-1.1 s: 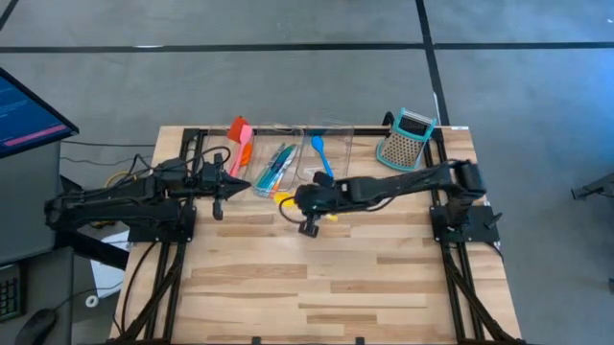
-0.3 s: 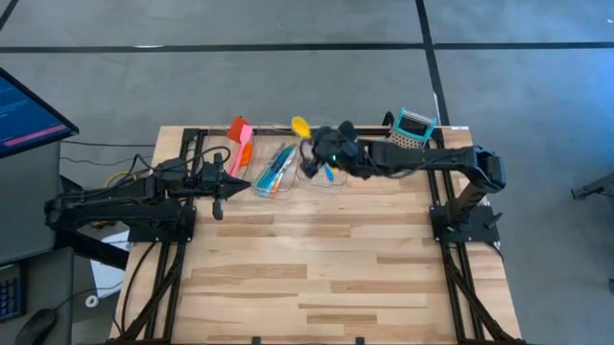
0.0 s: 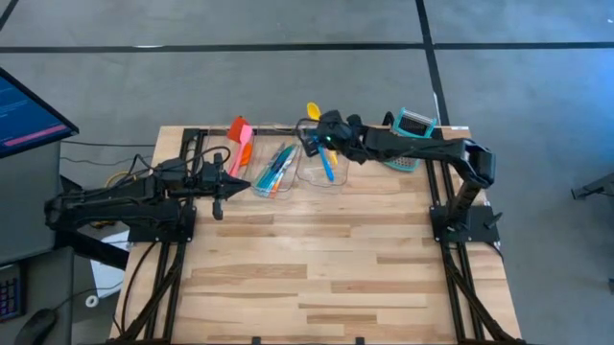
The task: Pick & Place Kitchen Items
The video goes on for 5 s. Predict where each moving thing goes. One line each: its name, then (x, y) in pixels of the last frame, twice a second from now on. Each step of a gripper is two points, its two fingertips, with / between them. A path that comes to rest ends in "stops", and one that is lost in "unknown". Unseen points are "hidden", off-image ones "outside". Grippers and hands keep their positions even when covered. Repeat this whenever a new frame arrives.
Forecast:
yellow spoon: (322, 130) (325, 156) stops
robot's left gripper: (251, 185)/(251, 185) (251, 185)/(251, 185) (251, 185)/(251, 185) (251, 185)/(251, 185) (251, 185)/(251, 185) (251, 185)/(251, 185) (251, 185)/(251, 185) (250, 184)/(250, 184) (250, 184)/(250, 184) (250, 183)/(250, 183) (236, 198)/(236, 198)
robot's right gripper: (319, 128)/(320, 128) (321, 146)/(322, 146) (323, 152)/(324, 152) (323, 153)/(323, 153) (321, 154)/(324, 153) (318, 152)/(324, 148) (309, 153)/(309, 153) (295, 152)/(295, 152) (298, 140)/(298, 140) (322, 156)/(322, 156) (348, 183)/(348, 183)

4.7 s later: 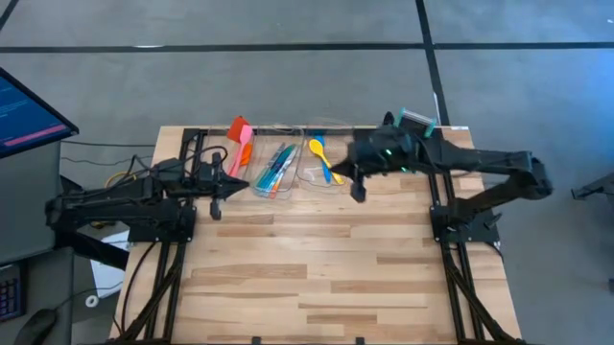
robot's left gripper: (249, 184)/(249, 184) (225, 201)/(225, 201) (220, 205)/(220, 205) (226, 203)/(226, 203) (226, 203)/(226, 203) (226, 203)/(226, 203) (226, 203)/(226, 203) (225, 202)/(225, 203) (241, 213)/(241, 213) (246, 216)/(246, 216) (247, 217)/(247, 217)
robot's right gripper: (328, 170)/(328, 170) (355, 183)/(355, 183) (370, 184)/(370, 184) (387, 184)/(387, 184) (398, 185)/(398, 185) (391, 195)/(391, 195) (386, 210)/(386, 210) stops

